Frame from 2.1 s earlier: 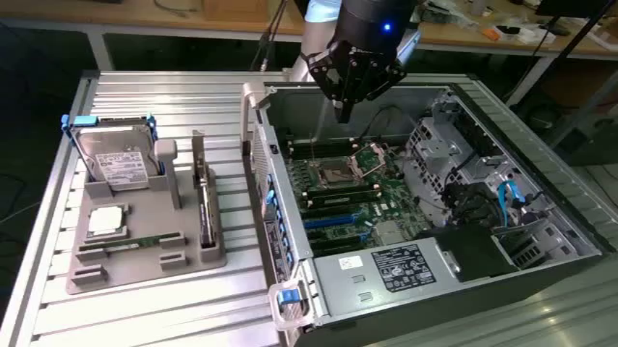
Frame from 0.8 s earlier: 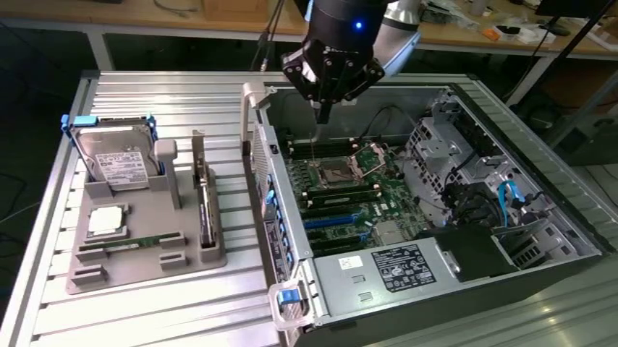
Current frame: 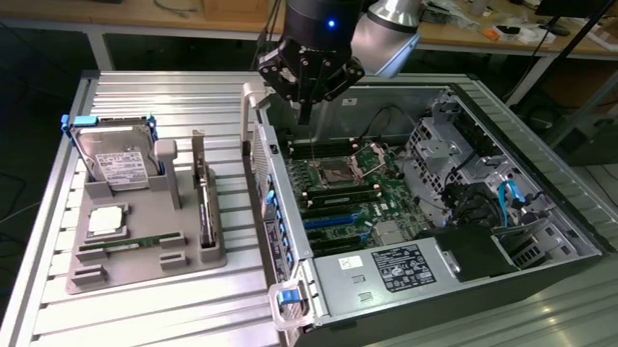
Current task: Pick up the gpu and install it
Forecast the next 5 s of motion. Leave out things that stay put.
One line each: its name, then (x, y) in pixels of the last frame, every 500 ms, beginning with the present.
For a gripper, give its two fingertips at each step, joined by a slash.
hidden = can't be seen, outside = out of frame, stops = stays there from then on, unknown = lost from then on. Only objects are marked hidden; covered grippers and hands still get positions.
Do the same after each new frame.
gripper: (306, 117)/(306, 117) (295, 117)/(294, 117) (283, 118)/(283, 118) (274, 119)/(273, 119) (263, 119)/(262, 119) (250, 120)/(250, 120) (239, 121)/(238, 121) (227, 122)/(227, 122) (215, 122)/(214, 122) stops

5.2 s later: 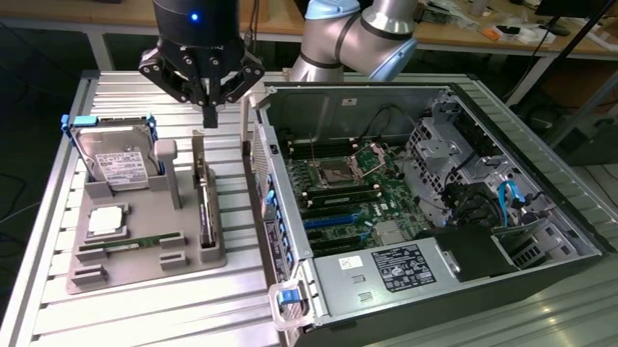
gripper: (211, 121)/(211, 121) (210, 121)/(210, 121) (210, 121)/(210, 121) (202, 122)/(201, 122) (195, 122)/(195, 122) (195, 122)/(195, 122) (195, 122)/(195, 122) (197, 122)/(193, 122) (207, 122)/(182, 122) (214, 121)/(175, 121) (220, 119)/(168, 119)

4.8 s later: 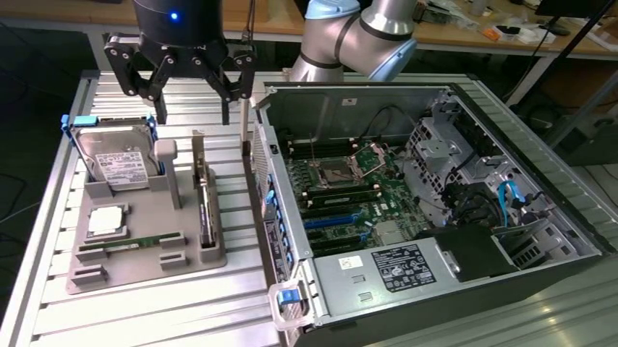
gripper: (218, 120)/(171, 120) (222, 118)/(165, 118) (222, 118)/(165, 119) (222, 118)/(165, 120) (223, 123)/(167, 124) (223, 128)/(168, 130) (223, 133)/(169, 135) (223, 139)/(170, 141) (224, 144)/(172, 146) (224, 149)/(173, 152) (224, 154)/(174, 157)

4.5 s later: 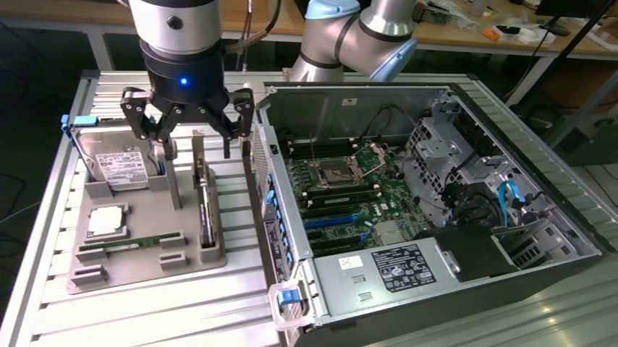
gripper: (224, 149)/(173, 152) (224, 154)/(174, 157) (225, 159)/(175, 162) (225, 164)/(176, 167) (225, 169)/(177, 172) (226, 173)/(178, 176) (226, 177)/(179, 180) (226, 181)/(180, 184) (226, 185)/(181, 188) (226, 188)/(181, 194) (226, 193)/(182, 199)

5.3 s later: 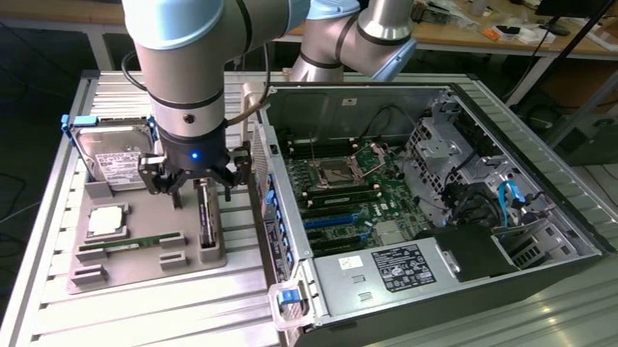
gripper: (226, 194)/(182, 199) (226, 194)/(182, 200) (227, 194)/(183, 200) (228, 194)/(183, 200) (227, 194)/(184, 200) (220, 197)/(192, 200) (215, 198)/(197, 200) stops

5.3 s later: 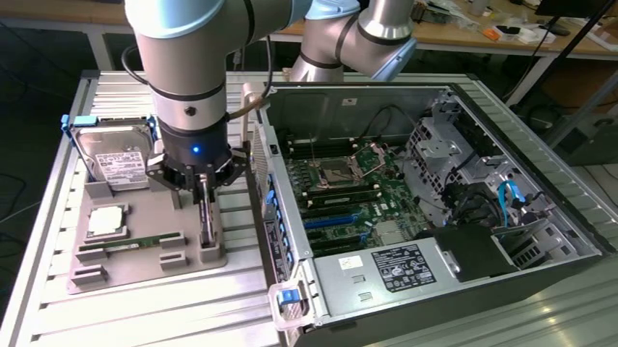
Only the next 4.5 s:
graphics card with metal bracket: (204, 195) (203, 191) (203, 187) (202, 183) (202, 179) (201, 173) (201, 167) (200, 160) (199, 154) (198, 146)
gripper: (211, 195)/(200, 196) (211, 192)/(200, 194) (211, 188)/(199, 190) (210, 184)/(198, 186) (210, 180)/(197, 181) (209, 174)/(196, 175) (208, 168)/(196, 170) (207, 162)/(194, 163) (207, 154)/(193, 156) (206, 147)/(192, 148)

